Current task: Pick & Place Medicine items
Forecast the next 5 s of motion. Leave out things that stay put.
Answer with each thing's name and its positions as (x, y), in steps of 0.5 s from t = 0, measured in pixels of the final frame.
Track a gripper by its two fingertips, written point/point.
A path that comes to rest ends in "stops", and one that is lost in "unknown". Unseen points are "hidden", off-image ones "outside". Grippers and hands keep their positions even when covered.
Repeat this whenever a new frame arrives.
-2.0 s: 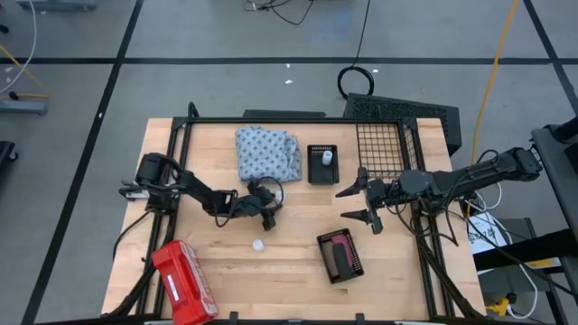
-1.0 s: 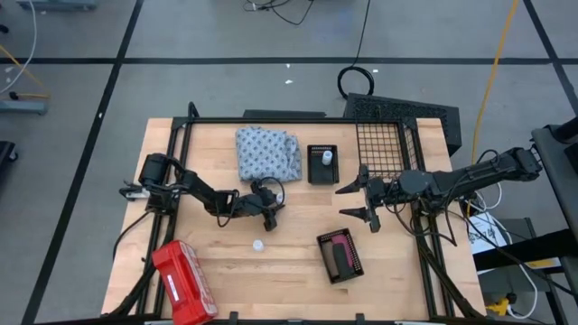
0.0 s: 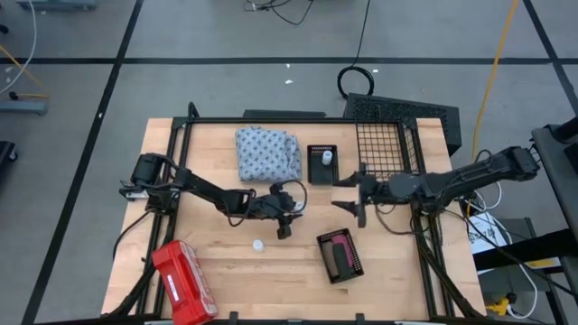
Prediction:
small white medicine bottle: (298, 207) (300, 208) (301, 209) (301, 209) (301, 209) (302, 209) (305, 206) (310, 191) (315, 176) (319, 165) hidden
robot's left gripper: (300, 207)/(302, 215) (303, 208)/(304, 217) (301, 209)/(303, 218) (303, 209)/(304, 218) (303, 209)/(304, 218) (306, 211)/(307, 220) (306, 211)/(307, 220) (306, 201)/(309, 214) (304, 197)/(307, 210) (303, 190)/(306, 203) (302, 191)/(306, 204)
robot's right gripper: (331, 202)/(332, 186) (309, 213)/(312, 198) (300, 215)/(302, 200) (301, 215)/(302, 200) (301, 214)/(303, 200) (301, 213)/(302, 202) (302, 211)/(302, 203) (307, 192)/(308, 184) (309, 179)/(312, 171) (315, 162)/(320, 157) (310, 159)/(315, 154)

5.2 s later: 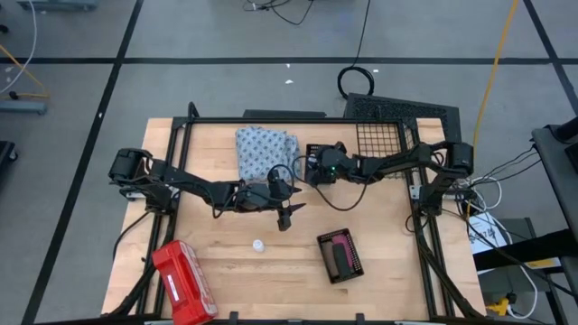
small white medicine bottle: (258, 246) (258, 246) (258, 246) (258, 246) (258, 246) (258, 246) (258, 246) (263, 244) (270, 240) hidden hidden
robot's left gripper: (302, 191)/(305, 204) (302, 191)/(305, 204) (302, 191)/(306, 204) (295, 194)/(299, 207) (262, 206)/(265, 219) (241, 222)/(245, 236) (243, 242)/(246, 255) (255, 247)/(257, 261) (270, 234)/(273, 247) (276, 238)/(280, 250) (267, 239)/(269, 251)
robot's right gripper: (309, 159)/(314, 154) (310, 160)/(315, 154) (309, 161)/(316, 153) (307, 167)/(313, 156) (324, 200)/(327, 187) (336, 213)/(335, 200) stops

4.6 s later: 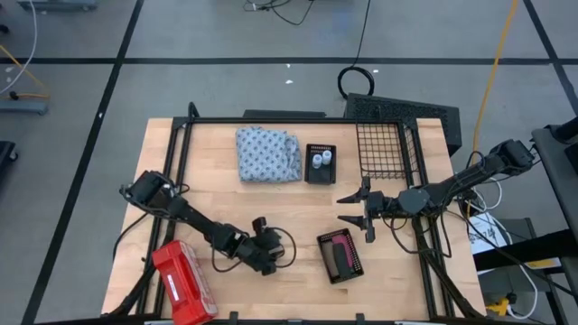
robot's left gripper: (276, 238)/(279, 251) (267, 239)/(269, 251) (271, 238)/(273, 247) (284, 225)/(287, 234) (302, 212)/(304, 221) stops
robot's right gripper: (337, 215)/(337, 202) (337, 216)/(337, 202) (337, 216)/(337, 202) (337, 215)/(337, 202) (318, 214)/(320, 201) (302, 221)/(304, 207) (301, 220)/(303, 204) (299, 219)/(301, 204) (298, 217)/(300, 204) (299, 215)/(300, 208) (299, 212)/(301, 205)

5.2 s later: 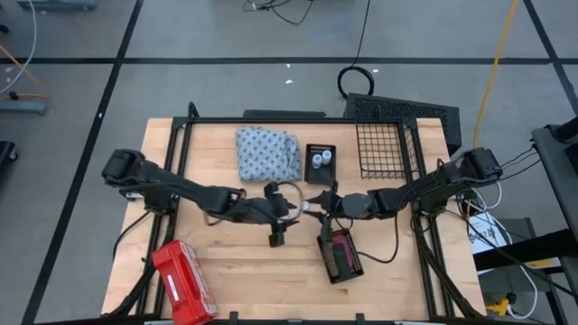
small white medicine bottle: (317, 161) (317, 161) (317, 161) (317, 161) (317, 161) (317, 161) (317, 161) (317, 161) (317, 161) (317, 161) (337, 152)
small white medicine bottle: (304, 206) (312, 177) (313, 165) (312, 169) (313, 172) (314, 175) (314, 175) (314, 175) (314, 175) (314, 175) (331, 165)
small white medicine bottle: (327, 157) (327, 157) (327, 157) (327, 157) (327, 157) (327, 157) (327, 157) (327, 157) (327, 157) (327, 157) (346, 150)
black plastic basket: (321, 164) (321, 164) (321, 164) (321, 164) (321, 164) (321, 164) (321, 164) (321, 164) (321, 164) (321, 164) (339, 156)
folded blue patterned cloth: (268, 155) (268, 155) (268, 155) (268, 155) (268, 155) (268, 155) (268, 155) (269, 155) (271, 154) (273, 153) (292, 146)
robot's left gripper: (297, 209)/(299, 223) (286, 196)/(289, 209) (284, 192)/(287, 205) (284, 192)/(287, 205) (284, 193)/(287, 205) (283, 192)/(287, 205) (249, 170)/(257, 177) (233, 167)/(240, 166) (235, 167)/(244, 166) (248, 162)/(256, 159) (270, 159)/(279, 158)
robot's right gripper: (303, 209)/(304, 202) (309, 178)/(312, 172) (311, 165)/(315, 161) (310, 169)/(315, 164) (309, 170)/(316, 164) (311, 167)/(318, 160) (330, 168)/(335, 159) (332, 173)/(338, 164) stops

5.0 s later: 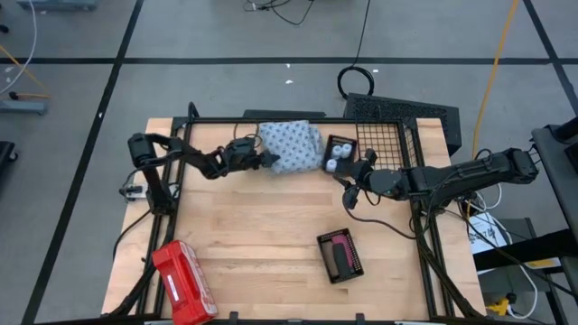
folded blue patterned cloth: (292, 146) (294, 146) (293, 147) (288, 146) (272, 139) (267, 162) (259, 198) (251, 203) (250, 194) (248, 188) (247, 189)
robot's left gripper: (270, 159)/(279, 158) (270, 157)/(279, 157) (272, 155)/(272, 155) (274, 151)/(274, 151) (264, 144)/(264, 144) (252, 145)/(252, 145) (223, 202)/(223, 202) (213, 203)/(213, 203) (212, 197)/(212, 197) (206, 190)/(206, 190) (206, 191)/(206, 191)
robot's right gripper: (333, 174)/(338, 165) (333, 174)/(338, 165) (333, 174)/(338, 165) (333, 174)/(338, 165) (328, 171)/(333, 163) (312, 191)/(315, 182) (293, 186)/(295, 180) (303, 206)/(292, 196) (293, 208)/(281, 196) (297, 212)/(280, 200) (291, 207)/(277, 195)

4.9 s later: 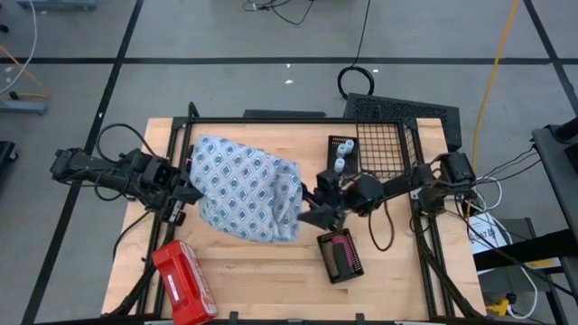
folded blue patterned cloth: (247, 190) (251, 187) (254, 214) (257, 242) (261, 260) (268, 265) (271, 262) (275, 262) (280, 254) (281, 241) (280, 214)
robot's left gripper: (205, 191)/(205, 191) (213, 192)/(213, 192) (221, 201)/(221, 201) (219, 246)/(219, 246) (235, 256)/(235, 256) (244, 256)/(244, 256) (253, 248)/(253, 248) (255, 247)/(255, 247) (262, 236)/(262, 236) (269, 220)/(269, 220) (268, 192)/(268, 192)
robot's right gripper: (297, 214)/(281, 201) (288, 201)/(275, 190) (300, 236)/(285, 223) (308, 208)/(298, 193) (292, 228)/(276, 217) (308, 254)/(285, 247) (293, 261)/(275, 249) (299, 261)/(281, 253) (297, 254)/(280, 248) (287, 244)/(277, 240) (282, 226)/(274, 216)

